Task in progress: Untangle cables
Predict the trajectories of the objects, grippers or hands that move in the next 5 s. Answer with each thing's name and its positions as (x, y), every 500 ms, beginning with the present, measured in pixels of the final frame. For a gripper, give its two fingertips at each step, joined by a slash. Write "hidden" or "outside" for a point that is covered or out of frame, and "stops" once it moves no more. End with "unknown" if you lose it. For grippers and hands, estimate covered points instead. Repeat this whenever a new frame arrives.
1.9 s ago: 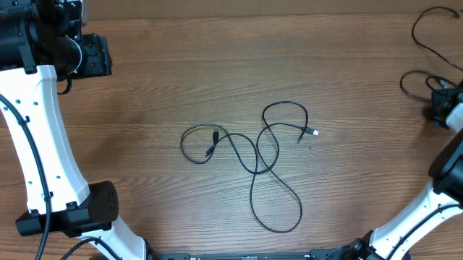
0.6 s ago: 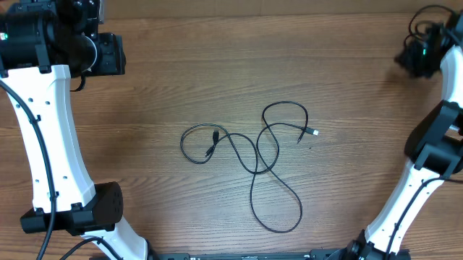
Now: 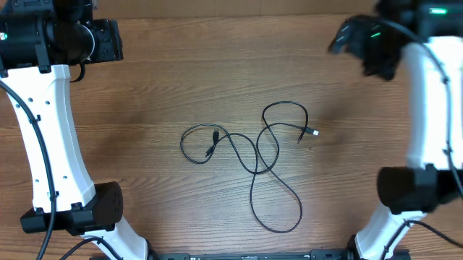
black USB cable: (242, 139) (242, 139) (242, 139) (242, 139) (242, 139) (242, 139) (242, 139) (242, 139) (244, 138) (247, 137) (246, 128)
thin black USB cable: (266, 173) (266, 173) (266, 173) (266, 173) (266, 173) (266, 173) (266, 173) (266, 173) (266, 173) (266, 173) (261, 162)
robot's left gripper: (93, 47)/(122, 43) (93, 47)/(122, 43) (94, 49)/(122, 46) (94, 50)/(122, 47) (95, 51)/(122, 47) (95, 52)/(122, 49) (99, 55)/(123, 52) stops
robot's right gripper: (326, 58)/(362, 74) (281, 119)/(313, 130) (263, 164)/(291, 168) (270, 163)/(296, 167) (268, 147)/(299, 152) (275, 160)/(301, 165) (267, 151)/(294, 156) (268, 155)/(293, 158) (270, 150)/(299, 156) (289, 153)/(289, 153) (279, 131)/(280, 131)

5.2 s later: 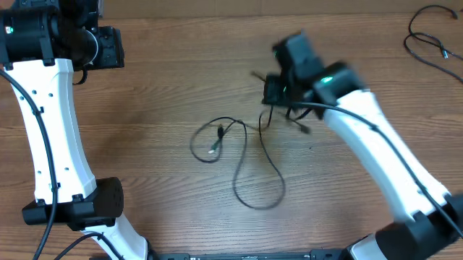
black USB cable: (245, 121) (284, 118) (284, 116) (284, 116) (284, 116) (283, 117) (292, 111) (341, 73) (406, 68) (450, 83) (444, 96)
thin black USB cable: (258, 155) (246, 140) stops
robot's right gripper: (275, 88)/(275, 88) outside (289, 26)/(326, 24) (307, 78)/(336, 57) (313, 99)/(330, 81) (297, 121)/(311, 107) (309, 100)/(309, 100) outside outside outside outside

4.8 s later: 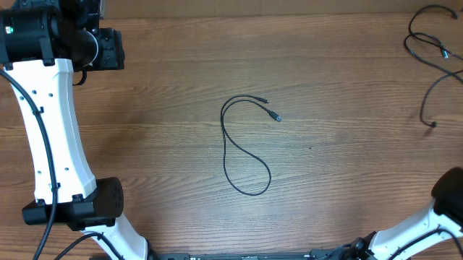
black USB cable: (443, 90) (448, 107) (452, 123) (456, 135) stops
robot's left gripper: (99, 58)/(125, 55) (102, 58)/(127, 56) (103, 57)/(129, 55) (103, 57)/(129, 55) (103, 57)/(129, 55) (103, 57)/(129, 55) (103, 58)/(129, 56) (103, 58)/(129, 57) (102, 50)/(128, 49) stops
robot's right gripper: outside outside outside outside outside (452, 82)/outside (447, 57)/outside (415, 78)/(434, 84) (288, 64)/(307, 57) (212, 106)/(224, 98) (220, 134)/(240, 125)

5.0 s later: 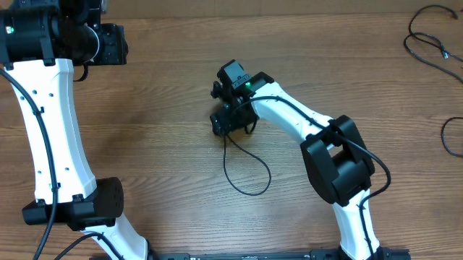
thin black USB cable: (246, 140) (246, 140) (246, 139) (254, 134) (277, 128) (300, 122) (336, 115) (401, 124) (449, 145) hidden hidden
robot's right gripper: (219, 133)/(239, 123) (221, 139)/(244, 127) (226, 132)/(227, 131) (223, 129)/(223, 129) (252, 98)/(252, 98) (351, 67)/(351, 67) (433, 90)/(433, 90) outside outside outside outside

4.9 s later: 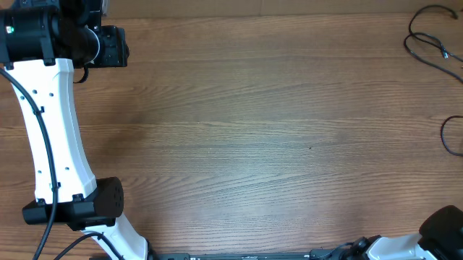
thin black USB cable: hidden (456, 142) (437, 149) (432, 152) (431, 153) (430, 157) (430, 157) (430, 157) hidden (430, 157) (430, 157)
robot's left gripper: (102, 53)/(129, 52) (103, 55)/(130, 54) (103, 54)/(129, 52) (103, 54)/(129, 52) (108, 54)/(135, 53) (110, 52)/(138, 51) outside outside outside (43, 5)/(116, 10) (43, 8)/(117, 13)
robot's right gripper: outside outside outside outside outside outside outside (283, 10)/outside (324, 68)/(375, 32) (437, 213)/outside outside

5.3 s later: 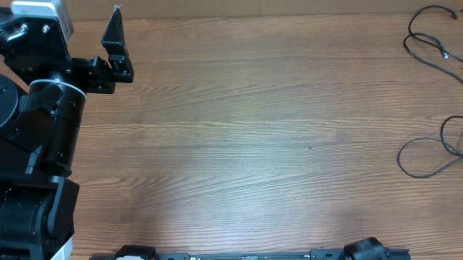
robot's left gripper: (44, 9)/(117, 13) (47, 9)/(114, 14) (48, 9)/(114, 14) (54, 12)/(118, 16) (65, 15)/(126, 21) stops
robot's right gripper: outside (447, 259)/outside (386, 254)/outside (345, 192)/(412, 175) (317, 156)/(366, 136) (309, 153)/(352, 135) (312, 153)/(351, 139) (326, 149)/(366, 143) (330, 146)/(371, 142) stops

